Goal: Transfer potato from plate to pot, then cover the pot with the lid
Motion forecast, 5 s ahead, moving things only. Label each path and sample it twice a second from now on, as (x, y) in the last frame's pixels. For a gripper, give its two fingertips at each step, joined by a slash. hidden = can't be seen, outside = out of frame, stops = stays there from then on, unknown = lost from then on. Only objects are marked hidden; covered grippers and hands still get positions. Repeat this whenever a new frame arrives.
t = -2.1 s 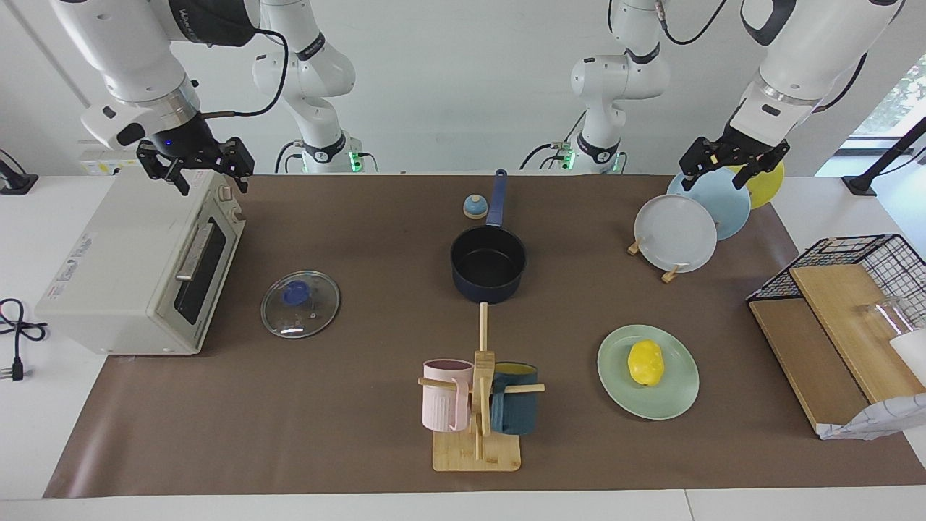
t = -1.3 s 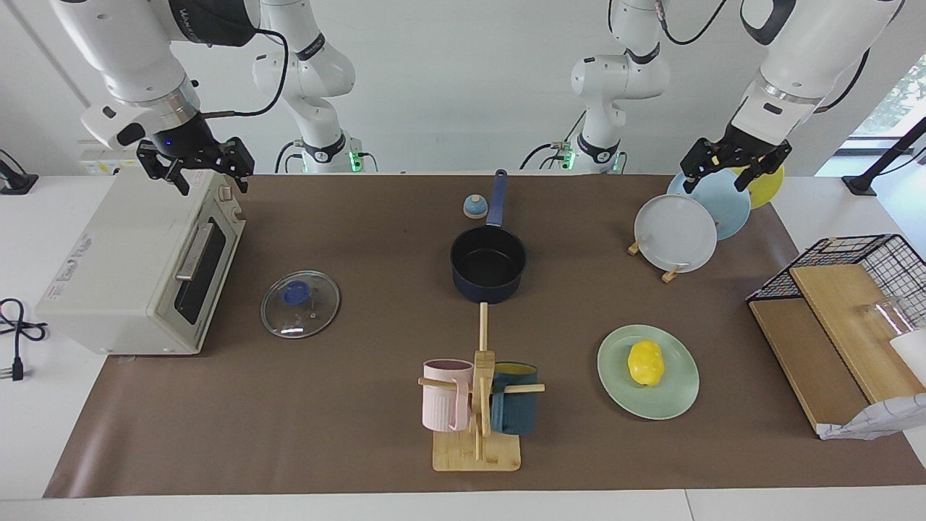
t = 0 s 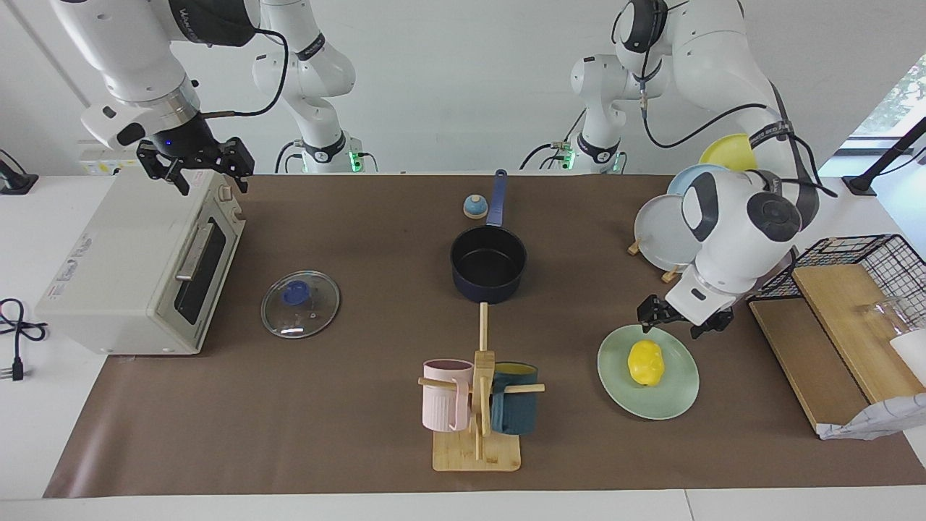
yellow potato: (645, 362) (645, 362) (646, 362) (648, 365) (653, 367) (616, 320) (561, 257) (502, 249) (494, 251) (489, 255) (485, 258)
robot's left gripper: (648, 329)/(693, 334) (639, 360)/(683, 365) (633, 365)/(677, 370) (633, 367)/(669, 372) (639, 365)/(669, 367) (599, 297)/(630, 293) (517, 252)/(546, 248) (482, 253)/(508, 250) (475, 257)/(501, 254) (472, 263)/(497, 260) (469, 261)/(494, 259)

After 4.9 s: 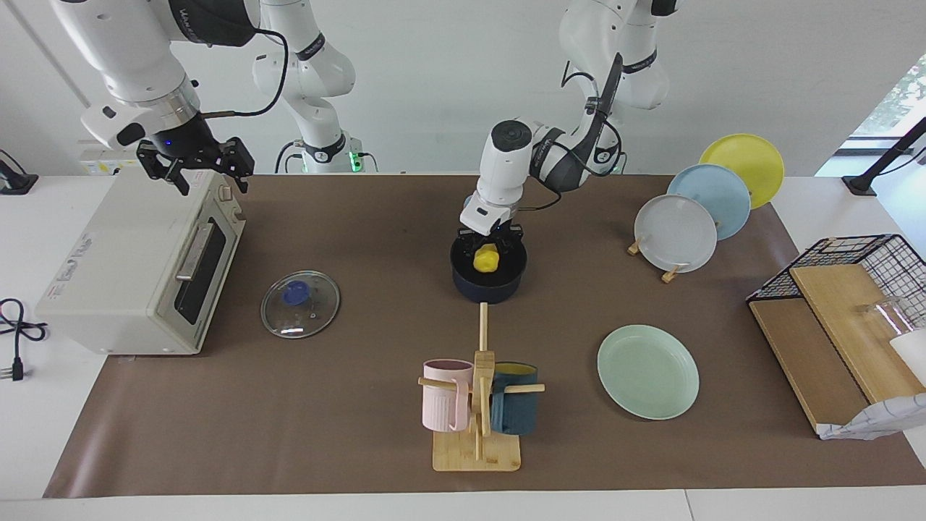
robot's left gripper: (470, 262)/(495, 260) (467, 262)/(492, 260) (466, 262)/(492, 260) (465, 263)/(495, 260) (477, 251)/(515, 248) (557, 214)/(601, 211) (643, 197)/(690, 200) (671, 195)/(718, 197) (671, 188)/(718, 190) (681, 181)/(729, 183) (686, 189)/(736, 191)
robot's right gripper: (188, 192)/(242, 190) (188, 192)/(242, 190) (188, 192)/(242, 190) (188, 192)/(242, 190) (197, 192)/(251, 189) (248, 264)/(297, 257) (277, 301)/(320, 291) (271, 300)/(312, 291) (276, 300)/(316, 290) stops

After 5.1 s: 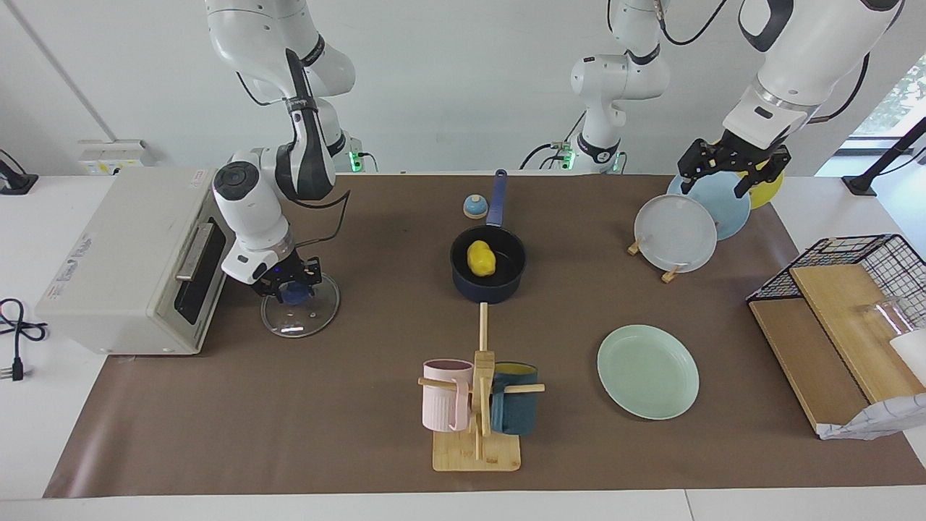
glass lid with blue knob: (299, 302) (319, 291) (423, 257) (463, 248) (489, 252) stops
robot's right gripper: (283, 300)/(310, 294) (298, 290)/(327, 283) (412, 248)/(442, 245) (472, 234)/(500, 233) (477, 245)/(504, 245) (476, 248)/(503, 248) (471, 248)/(507, 249) (398, 229)/(445, 232) (271, 231)/(324, 230) (217, 198)/(271, 195) (201, 183)/(256, 182)

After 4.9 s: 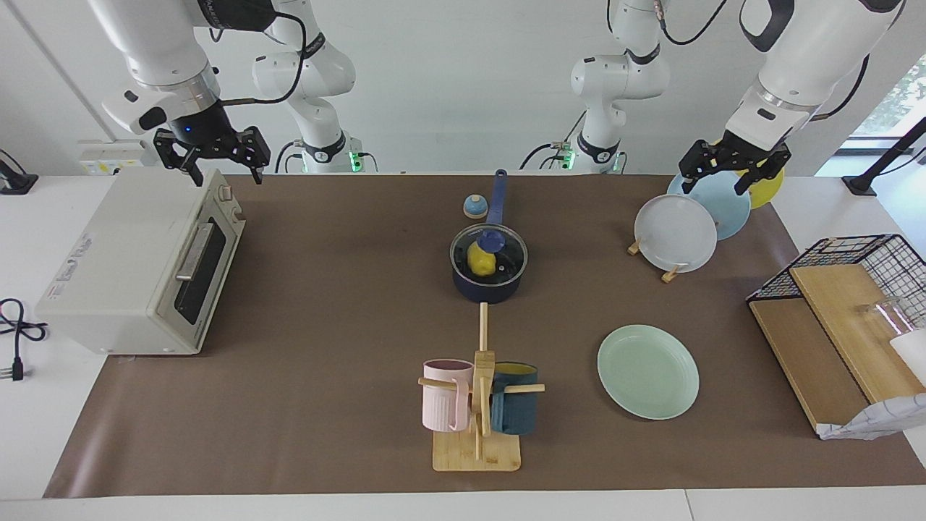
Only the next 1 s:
robot's right gripper: (202, 183)/(257, 182) (179, 179)/(234, 180) (189, 188)/(243, 187)

